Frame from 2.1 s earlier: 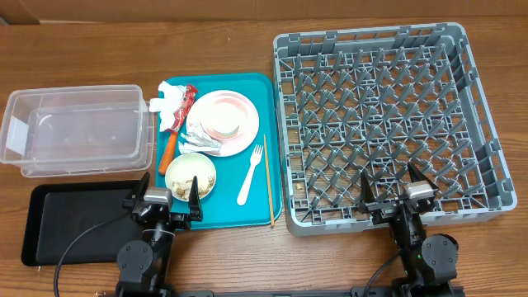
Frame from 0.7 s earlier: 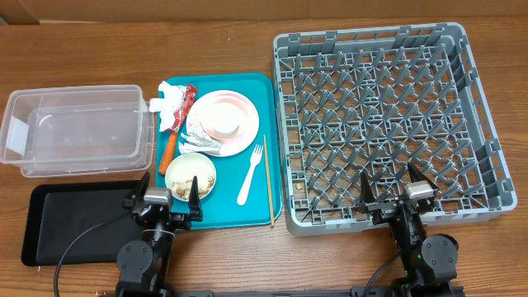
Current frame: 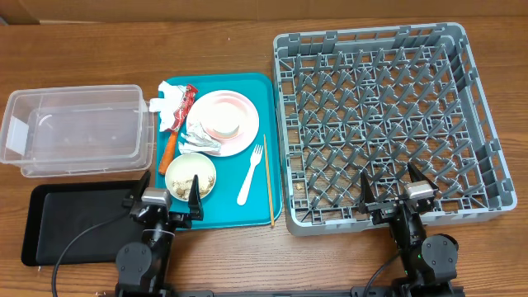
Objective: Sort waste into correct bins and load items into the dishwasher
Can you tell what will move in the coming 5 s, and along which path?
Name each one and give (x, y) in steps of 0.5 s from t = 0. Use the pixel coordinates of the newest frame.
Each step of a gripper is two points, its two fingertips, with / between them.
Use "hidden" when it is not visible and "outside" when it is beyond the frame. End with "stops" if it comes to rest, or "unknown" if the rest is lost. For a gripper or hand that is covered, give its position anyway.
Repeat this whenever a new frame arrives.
twisted white napkin: (199, 140) (199, 140) (199, 140) (199, 140) (199, 140) (199, 140) (200, 141) (196, 125) (181, 104) (146, 78) hidden
white bowl: (191, 177) (191, 177) (191, 177) (191, 177) (191, 177) (194, 176) (202, 176) (204, 178) stops
rice and peanut scraps: (191, 186) (191, 186) (191, 186) (191, 186) (191, 186) (196, 184) (206, 180) (209, 183) stops
robot's left gripper: (151, 171)/(196, 175) (152, 169)/(201, 185) (146, 151)/(198, 163) (155, 149)/(186, 152) (170, 153)/(197, 154) (178, 155)/(207, 156) (183, 150)/(198, 151) (189, 153)/(190, 153) (180, 122)/(180, 122) (84, 120)/(84, 120) (53, 139)/(61, 132)

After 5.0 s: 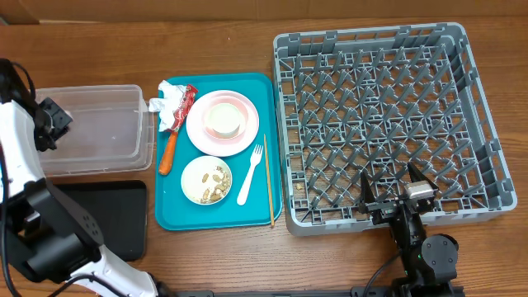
white bowl: (206, 180) (206, 180) (206, 180) (206, 180) (206, 180) (205, 180) (203, 179) (197, 170) hidden hidden (89, 206)
rice and peanut scraps: (211, 186) (211, 186) (211, 186) (211, 186) hidden hidden hidden hidden hidden hidden (93, 218)
robot's left gripper: (53, 139)/(61, 132) (61, 132)/(90, 108) (182, 143)/(219, 142) (225, 184)/(247, 186) (225, 186)/(244, 187) (227, 184)/(238, 184) (227, 183)/(227, 183) (224, 175)/(224, 175) (164, 151)/(165, 151) (113, 174)/(114, 174) (97, 184)/(97, 184)

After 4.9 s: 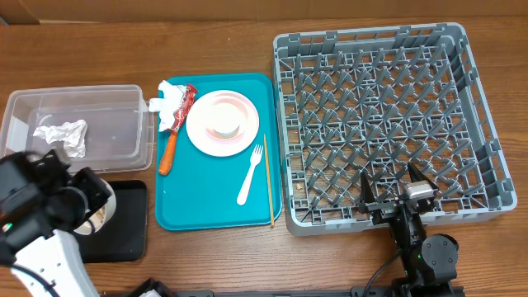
white bowl: (89, 207) (90, 201) (90, 195) (91, 189) (86, 188) (82, 187) (86, 188) (95, 189) (127, 177) (157, 181) (187, 185)
rice and peanut scraps: (92, 217) (94, 222) (96, 227) (97, 232) (100, 229) stops
robot's left gripper: (104, 186)/(104, 186) (82, 197)/(82, 197) (82, 200)/(82, 200) (92, 183)/(92, 183) (80, 187)/(80, 187) (73, 186)/(73, 186) (75, 186)/(75, 186) (90, 188)/(90, 188) (134, 164)/(134, 164) (203, 172)/(203, 172) (229, 186)/(229, 186)

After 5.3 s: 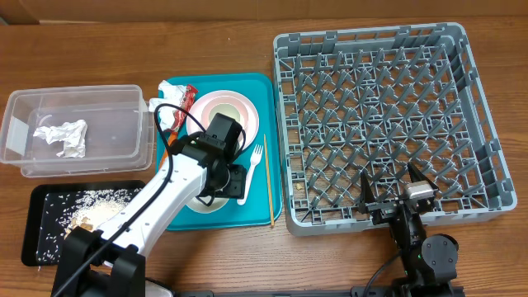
red wrapper: (184, 107) (184, 107) (184, 107) (184, 107) (184, 107) (184, 107) (184, 107) (184, 107) (181, 114) (179, 106) (151, 105)
robot's left gripper: (217, 189)/(240, 190) (185, 110)/(222, 112) (157, 92)/(190, 93) (168, 97)/(196, 99) (174, 99)/(188, 100) (180, 99)/(191, 100) (180, 96)/(193, 96) (180, 96)/(191, 96) (187, 102)/(188, 102) (189, 90)/(189, 90) (154, 78)/(154, 78)

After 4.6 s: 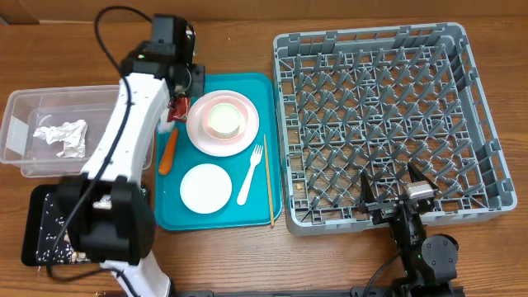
red wrapper: (178, 104) (142, 110) (99, 139) (105, 139) stops
crumpled white tissue: (168, 107) (171, 106) (171, 106) (171, 106) (171, 106) (171, 106) (170, 108) (164, 104) (150, 87) (142, 77) hidden
robot's left gripper: (189, 83)/(189, 83) (129, 84)/(129, 84) (88, 122)/(103, 114) (107, 89)/(143, 68) (176, 85)/(196, 83) (172, 105)/(193, 104) (172, 105)/(192, 104) (171, 112)/(181, 111) (173, 104)/(174, 104) (109, 97)/(110, 97) (97, 131)/(97, 131)

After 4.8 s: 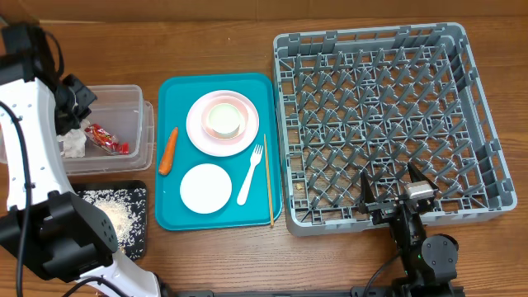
robot's left gripper: (83, 120)/(84, 120) (99, 133)/(104, 125) (109, 116)/(111, 113) (170, 138)/(170, 138) (160, 167)/(176, 163) (157, 160)/(173, 157) (159, 158)/(174, 156) (161, 158)/(175, 156) (164, 159)/(179, 157) stops

